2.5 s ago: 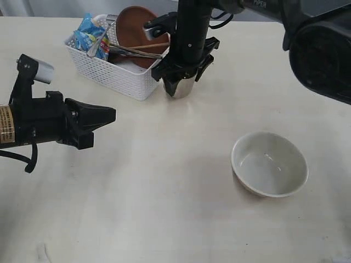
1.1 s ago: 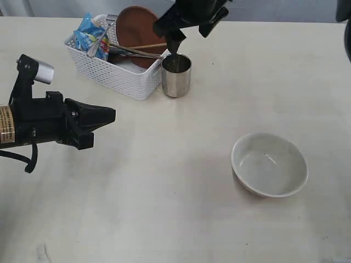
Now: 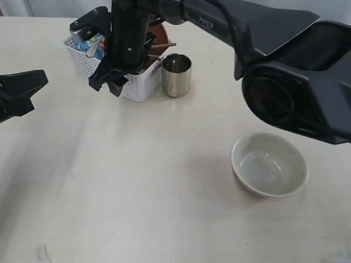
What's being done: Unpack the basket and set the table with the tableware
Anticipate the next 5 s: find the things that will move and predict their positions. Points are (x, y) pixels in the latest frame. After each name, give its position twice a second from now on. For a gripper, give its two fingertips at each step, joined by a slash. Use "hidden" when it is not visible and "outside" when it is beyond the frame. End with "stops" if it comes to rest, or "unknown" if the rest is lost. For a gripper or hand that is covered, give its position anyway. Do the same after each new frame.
white plastic basket: (117, 60) (98, 79) (79, 99) (69, 111) (65, 119) (64, 123) stops
wooden chopstick: (135, 51) hidden hidden hidden (83, 121) (83, 121) (83, 121) (86, 107) (89, 70) (173, 52) (281, 59)
wooden chopstick: (141, 48) (124, 67) (106, 87) (95, 101) (88, 114) (86, 118) (87, 117) (87, 105) (87, 66) (172, 47) (284, 55)
blue chip bag: (91, 41) (69, 64) (47, 87) (35, 101) (29, 110) (26, 114) (26, 114) (26, 111) (27, 112) stops
brown plate: (143, 38) (124, 55) (105, 73) (94, 85) (90, 94) stops
metal fork: (101, 38) (79, 62) (57, 86) (46, 101) (42, 109) (41, 112) (41, 112) (43, 111) (51, 110) (56, 113) (56, 116)
robot's left gripper: (42, 78)/(42, 78) (43, 79)/(43, 79) (15, 59)/(15, 59) outside outside (4, 50)/(4, 50) (7, 53)/(7, 53) (5, 56)/(5, 56) (4, 56)/(4, 56) (2, 60)/(2, 60) (2, 60)/(2, 60)
robot's right gripper: (110, 97)/(126, 83) (92, 107)/(93, 105) (82, 111)/(83, 109) (91, 174)/(97, 153) (88, 123)/(96, 101) (89, 128)/(102, 102) (90, 137)/(102, 113) (102, 122)/(103, 118) (100, 85)/(102, 81) (150, 29)/(152, 26) (288, 86)/(291, 86)

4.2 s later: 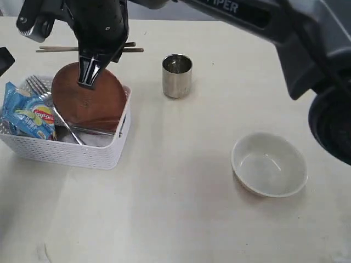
white plastic basket: (64, 123) (64, 123) (64, 123) (64, 123) (64, 123) (64, 123) (64, 123) (64, 123) (64, 120) (63, 116) (62, 112)
wooden chopstick: (89, 50) (228, 52) (275, 70) (261, 98) (231, 101) (222, 103) (222, 103) hidden hidden hidden hidden
wooden chopstick: (87, 46) (229, 48) (282, 67) (276, 98) (280, 103) (280, 103) (280, 103) hidden hidden hidden hidden
blue chip bag: (29, 114) (29, 114) (29, 114) (29, 114) (29, 114) (29, 114) (29, 114) (29, 114) (31, 112) (33, 108) (33, 104)
brown plate: (89, 96) (89, 96) (89, 96) (89, 96) (89, 96) (89, 96) (89, 96) (89, 96) (88, 96) (85, 94) (83, 90)
robot's right gripper: (111, 62)/(113, 58) (230, 26)/(233, 23) (282, 99)/(285, 98) (276, 122)/(290, 119) (272, 111)/(292, 107) (182, 71)/(200, 67) (85, 123)/(98, 105) (89, 133)/(101, 115) (101, 136)/(107, 120) (102, 126)/(104, 119) (96, 118)/(98, 110)

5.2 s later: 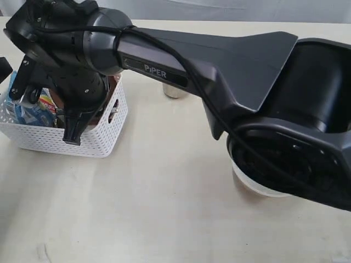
blue chip bag: (33, 103) (37, 100) (37, 102) (35, 103) (34, 106) (38, 110) (38, 110) (37, 107) (30, 88) (155, 29) (300, 43)
brown plate: (82, 89) (85, 88) (82, 88) (72, 87) (57, 86) stops
metal fork: hidden hidden hidden (59, 124) (55, 119) (55, 114) stops
robot's left gripper: (1, 65)/(1, 65) (15, 88)/(15, 88) (24, 112)/(24, 112) (39, 120)/(39, 120) (44, 122)/(44, 122) (58, 99)/(58, 99) outside outside stops
robot's right gripper: (96, 118)/(99, 111) (97, 117)/(100, 110) (98, 117)/(101, 110) (77, 120)/(80, 114) (35, 62)/(35, 62) (48, 80)/(73, 63) (41, 92)/(66, 74) (47, 94)/(54, 88) (32, 57)/(32, 57) outside (321, 1)/(322, 1)

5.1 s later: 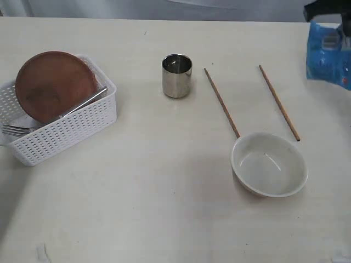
white plastic basket: (57, 111) (57, 111) (57, 111) (57, 111) (57, 111) (57, 111) (57, 111) (60, 107) (63, 104) stops
blue chip bag: (332, 56) (323, 62) (314, 68) (305, 75) stops
brown plate: (56, 87) (56, 87) (56, 87) (56, 87) (56, 87) (56, 87) (56, 87) (59, 85) (60, 79) (48, 40) (116, 4)
metal fork: (55, 114) (55, 114) (55, 114) (55, 114) (55, 114) (55, 114) (55, 114) (64, 112) (73, 110) (68, 108) (68, 108)
robot's left gripper: outside outside (5, 90)/(30, 77) (11, 51)/(36, 37) outside outside/(13, 57) (21, 59)/(40, 62) (34, 61)/(38, 61) (32, 56)/(35, 57) (14, 16)/(17, 16) outside
robot's right gripper: (345, 35)/(345, 35) (314, 66)/outside (259, 21)/(284, 20) (235, 18)/(258, 21) (222, 13)/(243, 18) (218, 12)/(239, 17) (213, 14)/(234, 20) (213, 14)/(234, 20) (213, 14)/(234, 20) (213, 14)/(234, 20) outside/(255, 0)

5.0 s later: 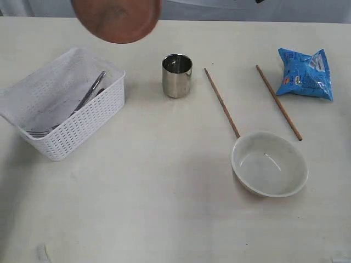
wooden chopstick: (222, 103) (222, 103) (222, 103) (220, 104) (208, 112) (201, 117) stops
brown plate: (116, 4) (217, 25) (247, 54) (239, 76) (239, 83) stops
robot's left gripper: outside outside (220, 43)/(223, 43) (219, 57)/(222, 57) (215, 60)/(226, 61) (217, 27)/(230, 29) (205, 20)/(218, 24) (201, 13)/(214, 17) stops
robot's right gripper: outside/(255, 0) (318, 2)/(335, 6) (326, 21)/(333, 24) (314, 26)/(324, 30) (314, 26)/(324, 30) (317, 62)/(328, 65) (310, 70)/(341, 81) (313, 81)/(315, 81) (325, 59)/(344, 66) (306, 77)/(327, 93) (310, 84)/(313, 86)

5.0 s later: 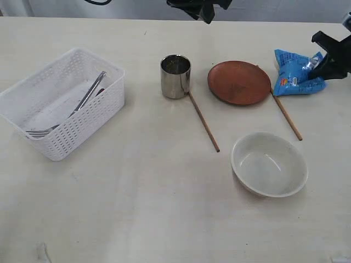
blue chip bag: (299, 73) (282, 62) (249, 72) (230, 78) (233, 79) (235, 79) (238, 79) (241, 78) stops
robot's left gripper: (200, 14)/(213, 18) (199, 19)/(211, 23) (198, 22)/(210, 26) (197, 25)/(209, 29) (204, 32)/(209, 33) (224, 65)/(224, 65) (213, 75)/(213, 75) (225, 80)/(225, 80) (224, 42)/(224, 42) (169, 3)/(169, 3) outside
robot's right gripper: (310, 84)/(313, 86) (284, 39)/(284, 40) (240, 73)/(240, 73) (243, 74)/(260, 80) (258, 54)/(275, 58) (270, 44)/(270, 44) (269, 44)/(269, 44) (269, 44)/(269, 44) (249, 52)/(249, 52) (230, 79)/(230, 79) (234, 40)/(234, 40)

